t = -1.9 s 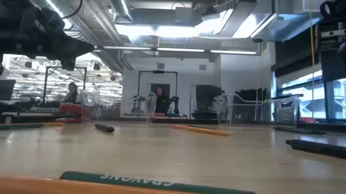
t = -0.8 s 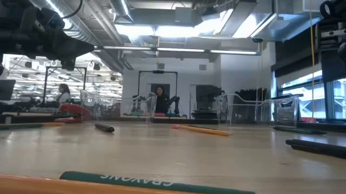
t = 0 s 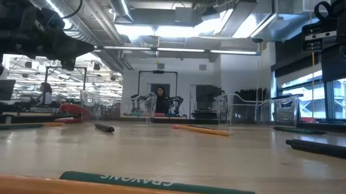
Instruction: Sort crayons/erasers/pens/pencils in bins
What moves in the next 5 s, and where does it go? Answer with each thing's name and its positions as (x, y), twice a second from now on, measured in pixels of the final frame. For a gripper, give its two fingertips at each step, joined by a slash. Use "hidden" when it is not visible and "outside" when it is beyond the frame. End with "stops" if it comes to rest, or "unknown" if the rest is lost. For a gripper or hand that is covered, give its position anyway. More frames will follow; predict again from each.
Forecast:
robot's left gripper: (93, 49)/(93, 49) (90, 5)/(90, 5) outside (128, 5)/(128, 5) (99, 23)/(99, 23) (98, 24)/(98, 24) (74, 23)/(75, 22) (40, 23)/(45, 20) outside outside outside
robot's right gripper: outside (344, 9)/(340, 11) outside outside outside stops

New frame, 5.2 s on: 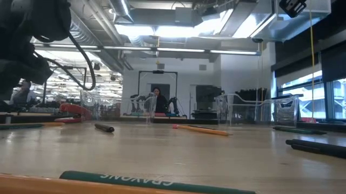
orange pencil with pink eraser: (34, 124) (34, 124) (34, 124) (34, 124) (48, 105) (73, 72) (98, 39) (109, 58) (119, 77) (123, 93) (123, 99)
green crayon: (20, 126) (20, 126) (20, 126) (20, 126) (29, 127) (44, 127) (58, 128) stops
robot's left gripper: outside outside outside outside outside (14, 75)/(14, 75) (74, 40)/(74, 39) (96, 53)/(96, 53) (102, 76)/(102, 76) (99, 91)/(99, 91) (98, 96)/(98, 96)

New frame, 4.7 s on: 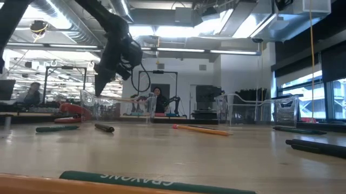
orange pencil with pink eraser: (122, 99) (124, 100) (126, 100) (125, 106) (123, 112) (122, 117) (122, 120) stops
robot's left gripper: (97, 95)/(97, 95) (100, 96)/(100, 96) (102, 97)/(102, 97) (100, 102)/(100, 102) (99, 110)/(99, 111) (99, 110)/(100, 111) (108, 98)/(109, 99) (123, 64)/(125, 64) (131, 36)/(133, 34) (141, 20)/(142, 17) (142, 12)/(143, 9)
robot's right gripper: outside outside outside outside outside outside outside outside (264, 39)/(264, 39) (285, 70)/(286, 70) (279, 78)/(280, 78)

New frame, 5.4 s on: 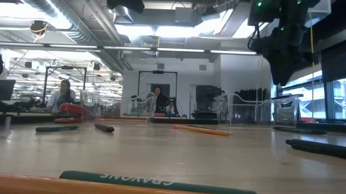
black pen: (301, 130) (301, 130) (301, 130) (301, 130) (301, 130) (302, 129) (305, 127) (303, 122) (283, 104) (262, 85) (253, 89)
green crayon: (293, 130) (293, 130) (293, 130) (294, 130) (295, 130) (297, 131) (301, 131) (305, 131) stops
robot's right gripper: (275, 85)/(282, 86) (275, 104)/(283, 103) (279, 122)/(287, 121) (277, 126)/(285, 125) (277, 132)/(284, 131) (279, 132)/(282, 131) (279, 130)/(282, 130) (282, 123)/(285, 123) (265, 94)/(267, 94) (241, 67)/(241, 67) (234, 91)/(233, 90)

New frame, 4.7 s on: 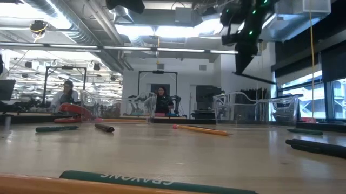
black pen: (254, 78) (252, 97) (250, 103) (255, 123) stops
robot's left gripper: (142, 13)/(143, 10) (142, 13)/(143, 10) (142, 13)/(143, 10) (142, 13)/(143, 10) (139, 15)/(141, 12) (135, 19)/(137, 16) (135, 19)/(137, 16) (136, 19)/(137, 16) (136, 12)/(137, 9) stops
robot's right gripper: (237, 76)/(237, 75) (233, 98)/(233, 98) (233, 102)/(233, 101) (233, 102)/(233, 101) (234, 84)/(236, 84) (255, 55)/(257, 58) (280, 71)/(285, 74) (290, 88)/(296, 90) (292, 98)/(297, 99) (289, 103)/(298, 104) (297, 121)/(305, 120)

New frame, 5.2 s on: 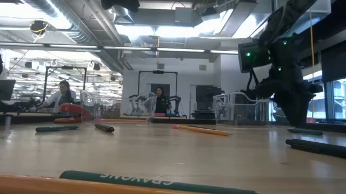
green crayon: (305, 131) (305, 131) (303, 131) (296, 115) (290, 99) (290, 69) hidden hidden hidden hidden hidden
robot's right gripper: (295, 127)/(303, 125) (298, 135)/(304, 134) (298, 135)/(300, 134) (297, 133)/(298, 133) (287, 104)/(287, 104) (303, 35)/(304, 37) outside outside outside outside outside

